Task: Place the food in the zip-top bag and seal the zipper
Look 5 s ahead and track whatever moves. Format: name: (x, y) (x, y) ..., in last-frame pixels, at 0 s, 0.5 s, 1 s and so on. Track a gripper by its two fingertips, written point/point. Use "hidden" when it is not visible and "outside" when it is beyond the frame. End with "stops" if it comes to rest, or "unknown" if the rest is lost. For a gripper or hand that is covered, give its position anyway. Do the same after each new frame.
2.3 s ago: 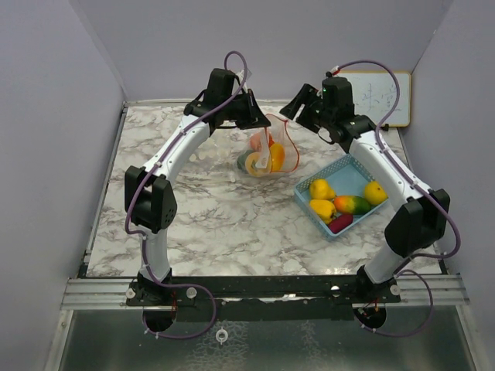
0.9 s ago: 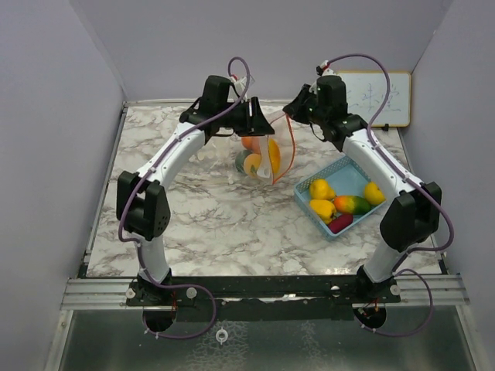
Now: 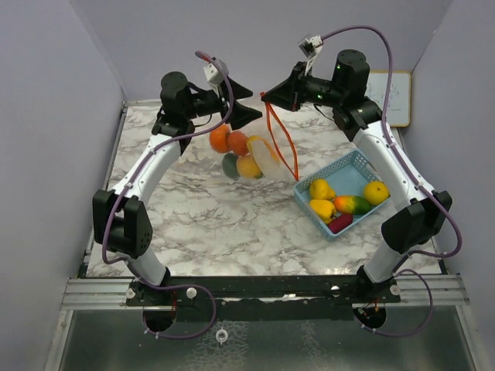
red-zipper bag of fruit: (254, 148) (257, 153) (264, 144) (259, 143) (247, 144) (230, 134) (201, 132) (154, 141) (146, 157) (165, 172) (172, 178)
robot's left gripper: (254, 94)/(262, 112) (261, 112)/(260, 117) (261, 118)/(259, 129) (262, 120)/(262, 120) (249, 109)/(249, 109) (216, 89)/(216, 89) (186, 68)/(186, 69) (138, 90)/(138, 90) (134, 129)/(149, 115) (148, 119)/(163, 107) (154, 120)/(169, 109)
robot's right gripper: (262, 98)/(263, 97) (259, 112)/(259, 111) (260, 111)/(260, 110) (260, 111)/(260, 110) (259, 113)/(260, 112) (278, 140)/(279, 139) (278, 129)/(298, 118) (246, 131)/(265, 127) (212, 154)/(229, 151) (219, 156)/(226, 155) (223, 165)/(238, 162)

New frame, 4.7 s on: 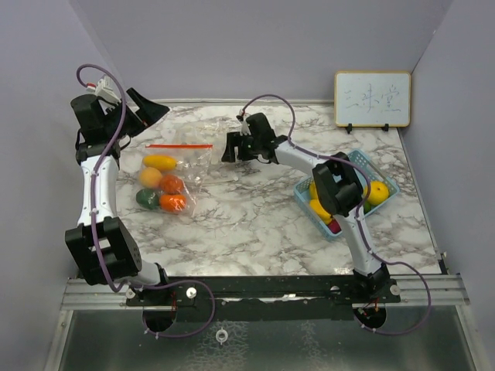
clear polka-dot zip bag: (201, 152) (211, 156) (237, 133) (263, 98) (256, 101) (255, 97) (254, 97) (253, 102) (248, 120) (246, 144) (251, 144)
robot's left gripper: (153, 118)/(168, 107) (156, 120)/(171, 110) (176, 115)/(190, 107) (220, 130)/(227, 123) (234, 133)/(239, 127) (234, 123)/(238, 115) (238, 113)/(239, 107) (242, 106)/(242, 106) (235, 100)/(235, 100) (246, 129)/(246, 129) (250, 128)/(250, 128)
robot's right gripper: (222, 160)/(236, 158) (222, 165)/(226, 165) (258, 137)/(259, 137) (276, 115)/(276, 116) (275, 106)/(275, 107) (276, 101)/(276, 102) (275, 103)/(275, 104) (277, 111)/(277, 115) (260, 115)/(275, 110) (244, 122)/(260, 114) (248, 128)/(259, 123)

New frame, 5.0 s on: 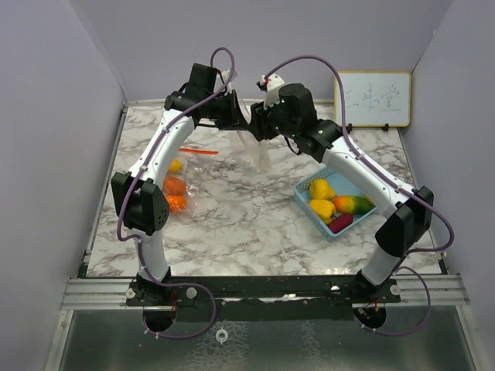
clear polka-dot zip bag: (251, 145) (255, 138) (259, 132) (261, 130) (262, 140) (264, 146) (268, 144) (271, 145) (272, 145) (274, 146) (273, 149)
yellow pear: (321, 189) (321, 189) (321, 189) (321, 189) (321, 189) (321, 189) (321, 189) (321, 188) (309, 169) (280, 130) (266, 147)
robot's left gripper: (250, 128)/(250, 128) (250, 134)/(255, 133) (259, 137)/(263, 136) (250, 135)/(250, 135) (240, 141)/(240, 141) (255, 153)/(255, 153) (258, 150)/(258, 150) (260, 151)/(260, 151) (261, 150)/(261, 150) (262, 151)/(262, 151) (266, 151)/(266, 151)
robot's right gripper: (248, 128)/(259, 122) (269, 127)/(270, 126) (265, 128)/(267, 127) (273, 126)/(274, 126) (294, 143)/(296, 143) (287, 128)/(315, 129) (310, 168)/(339, 170) (309, 193)/(333, 194) (314, 175)/(330, 174) (276, 142)/(284, 138) (273, 146)/(290, 143)

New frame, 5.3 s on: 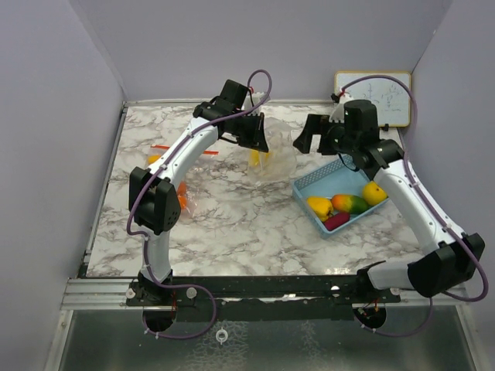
yellow pear: (259, 157) (257, 157) (256, 156) (255, 156) (255, 155) (257, 158) (257, 158) (257, 158) (254, 159) (248, 164) (260, 164)
yellow bell pepper: (319, 206) (319, 206) (321, 208) (324, 211) (324, 208) (327, 210) (324, 195) (310, 156) (283, 150) (267, 167) (276, 164)
robot's right gripper: (294, 143)/(320, 143) (313, 194)/(338, 193) (311, 203)/(332, 201) (320, 192)/(322, 192) (312, 173)/(335, 173) (318, 208)/(343, 213) (316, 208)/(333, 211) (298, 142)/(312, 144) (276, 141)/(295, 145) (315, 146)/(343, 151) (329, 194)/(357, 193)

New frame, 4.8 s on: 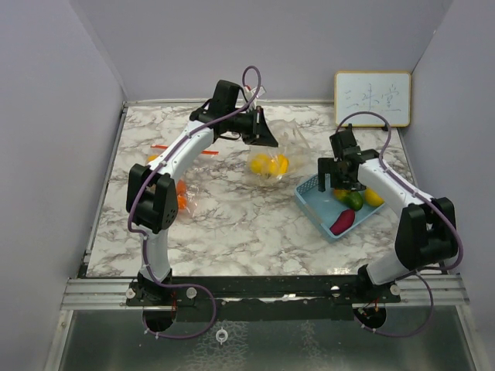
clear polka-dot zip bag: (276, 153) (275, 152) (274, 151) (273, 153) (276, 151) (281, 147) (281, 148) (282, 151) (286, 155) (285, 154) (284, 152)
yellow pear: (260, 164) (259, 164) (258, 165) (257, 165) (259, 162) (264, 158) (261, 159) (271, 159) (284, 157) (279, 156) (274, 156)
yellow bell pepper: (277, 165) (275, 164) (273, 163) (273, 164) (273, 163) (275, 160) (273, 161) (280, 161) (292, 159) (286, 161) (281, 162)
orange-green mango: (349, 197) (346, 198) (331, 165) (298, 146) (285, 149) (290, 150) (290, 152) (291, 156) (293, 164) (291, 163) (290, 161)
purple sweet potato: (343, 222) (334, 221) (333, 220) (330, 220) (328, 220) (329, 220) (329, 219) (331, 193) (327, 164) (320, 160) (313, 157)
robot's left gripper: (277, 144)/(277, 144) (273, 142)/(273, 142) (271, 143)/(271, 143) (271, 145)/(271, 145) (271, 144)/(271, 144) (277, 133)/(277, 133) (277, 143)/(277, 143) (278, 111)/(278, 111) (277, 133)/(277, 133) (280, 139)/(280, 139) (281, 140)/(281, 140)
robot's right gripper: (324, 189)/(352, 189) (333, 195)/(355, 192) (330, 164)/(346, 164) (278, 127)/(288, 128) (289, 130)/(314, 133) (321, 205)/(349, 211) (320, 219)/(335, 222) (325, 183)/(339, 185) (307, 130)/(319, 131) (283, 129)/(292, 129) (286, 147)/(308, 146)

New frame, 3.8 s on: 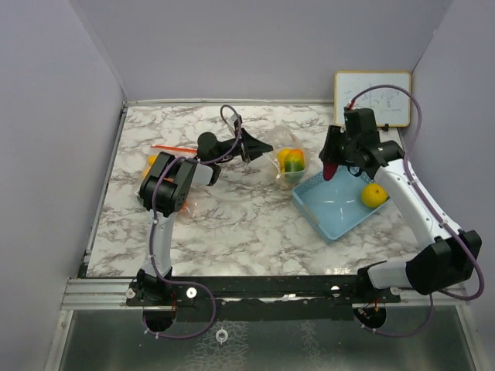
yellow pear: (285, 157) (281, 157) (276, 156) (271, 156) (267, 156) (272, 160) (286, 173) (278, 182) stops
yellow bell pepper: (294, 158) (288, 160) (283, 161) (277, 163) (272, 164) (276, 162) (291, 158) (286, 165) stops
orange-green mango: (294, 165) (292, 163) (290, 162) (288, 161) (287, 159) (283, 158) (277, 159) (273, 164) stops
purple sweet potato: (330, 165) (323, 162) (316, 158) (309, 155) (301, 151) (294, 145) (287, 138) (281, 147) (279, 144) stops
round yellow fruit: (374, 196) (374, 196) (374, 196) (374, 196) (374, 196) (374, 196) (376, 196) (376, 196) (372, 191) (353, 162) (333, 132)
robot's left gripper: (273, 146)/(273, 146) (278, 131)/(278, 131) (280, 141)/(280, 141) (282, 141)/(282, 141) (283, 136)/(283, 136) (275, 145)/(275, 145) (270, 131)/(270, 131) (271, 142)/(271, 142) (275, 135)/(275, 135) (274, 140)/(274, 140) (274, 141)/(274, 141)
robot's right gripper: (321, 155)/(335, 157) (290, 123)/(299, 123) (286, 145)/(296, 145) (299, 134)/(325, 134) (308, 159)/(319, 159) (312, 122)/(314, 122) (306, 131)/(308, 131) (336, 158)/(366, 166) (357, 191)/(385, 199) (361, 193)/(386, 200) (350, 176)/(371, 183)

